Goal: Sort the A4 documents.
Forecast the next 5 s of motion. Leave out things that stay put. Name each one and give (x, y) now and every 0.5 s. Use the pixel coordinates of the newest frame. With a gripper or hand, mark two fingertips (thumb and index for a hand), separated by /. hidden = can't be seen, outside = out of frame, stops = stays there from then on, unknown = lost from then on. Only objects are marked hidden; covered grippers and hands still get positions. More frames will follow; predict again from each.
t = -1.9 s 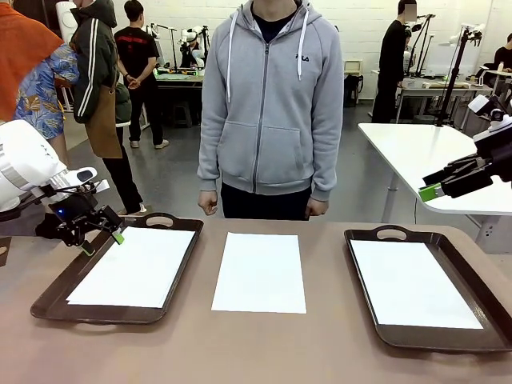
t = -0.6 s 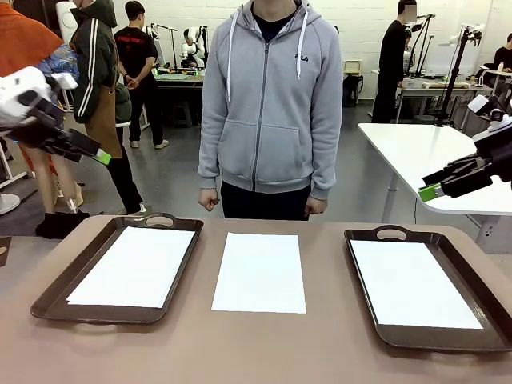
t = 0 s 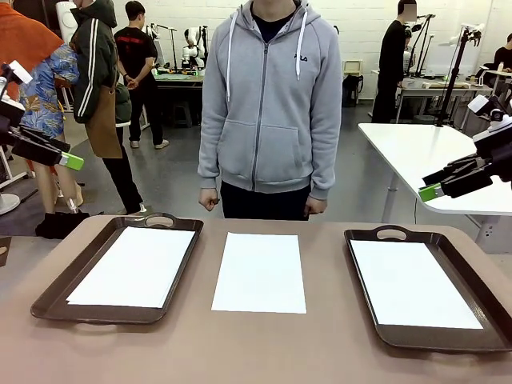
white A4 paper sheet: (261, 272) (261, 272) (261, 272) (261, 272) (261, 272) (261, 272) (260, 271) (270, 235) (275, 206) (268, 201) (263, 199)
hand on the left: (212, 207)/(209, 210) (212, 207)/(209, 210) (211, 208)/(208, 211) (210, 209)/(207, 212) (214, 199)/(209, 204) (228, 221)/(219, 231) (232, 228)/(224, 231) (238, 208)/(231, 210) (243, 192)/(237, 194) (244, 189)/(236, 192) (241, 190)/(233, 191)
hand on the right: (305, 214)/(311, 213) (304, 214)/(310, 213) (305, 217)/(311, 214) (306, 218)/(312, 216) (302, 206)/(309, 208) (295, 224)/(307, 236) (290, 224)/(303, 242) (296, 207)/(306, 217) (301, 194)/(310, 197) (299, 189)/(308, 193) (293, 186)/(303, 189)
robot's left gripper: (80, 165)/(70, 151) (72, 175)/(66, 162) (68, 175)/(63, 165) stops

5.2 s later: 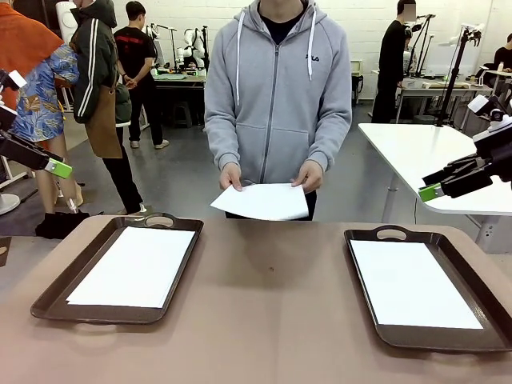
white A4 paper sheet: (264, 201) (261, 203) (264, 209) (260, 206) (256, 204) (255, 202) (255, 201) (253, 201) (253, 202) stops
hand on the right: (293, 186)/(302, 189) (404, 216)/(434, 228) (407, 220)/(438, 232) (402, 217)/(432, 229) (397, 215)/(426, 226) stops
robot's right gripper: (425, 184)/(421, 196) (425, 184)/(421, 196) (425, 184)/(421, 196) (425, 184)/(421, 196) (425, 184)/(421, 196) (394, 198)/(388, 197) (350, 209)/(344, 187) (325, 215)/(320, 188) (296, 221)/(291, 194) (282, 214)/(279, 186) (275, 213)/(274, 183)

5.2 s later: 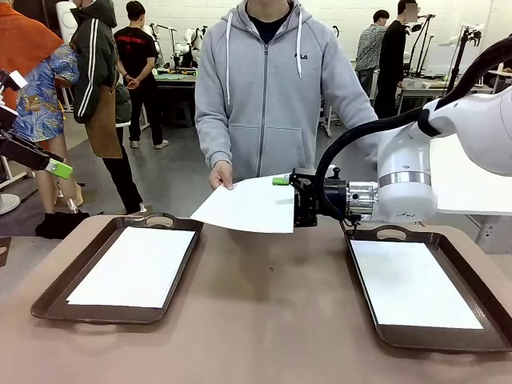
white A4 paper sheet: (252, 206) (252, 206) (251, 205) (253, 211) (255, 222) (270, 220) (269, 220) (268, 221) (302, 214) (359, 224) (390, 249)
hand on the left: (231, 189)/(222, 190) (231, 189)/(222, 191) (231, 190)/(222, 191) (228, 189)/(221, 193) (222, 189)/(218, 197) (222, 207)/(222, 217) (219, 211)/(217, 217) (217, 215)/(212, 217) stops
robot's right gripper: (273, 212)/(272, 184) (270, 206)/(269, 192) (271, 200)/(271, 198) (273, 200)/(273, 200) (273, 206)/(273, 205) (275, 204)/(275, 204) (275, 204)/(275, 204) (275, 204)/(275, 204) (310, 196)/(310, 195) (372, 207)/(372, 207) (398, 224)/(398, 224)

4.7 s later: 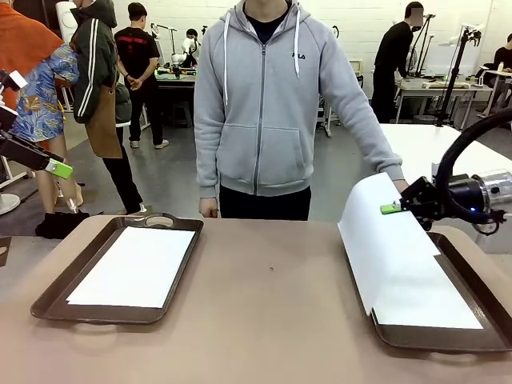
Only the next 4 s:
white A4 paper sheet: (382, 234) (396, 259) (410, 274) (412, 275) (414, 277) (415, 278) stops
hand on the left: (215, 216)/(210, 217) (215, 216)/(210, 217) (214, 216)/(208, 217) (213, 216)/(208, 217) (215, 216)/(209, 217) (219, 214)/(213, 216) (224, 199)/(221, 204) (234, 193)/(233, 199) (241, 195)/(240, 202)
hand on the right: (393, 216)/(421, 227) (392, 215)/(420, 226) (391, 216)/(419, 224) (393, 217)/(420, 225) (396, 216)/(422, 225) (400, 215)/(427, 225) (404, 214)/(433, 225) (363, 212)/(383, 220) (332, 210)/(341, 215)
robot's right gripper: (384, 214)/(384, 213) (408, 237)/(408, 237) (423, 259)/(423, 259) (427, 259)/(427, 259) (430, 266)/(426, 264) (441, 265)/(424, 255) (454, 262)/(427, 251) stops

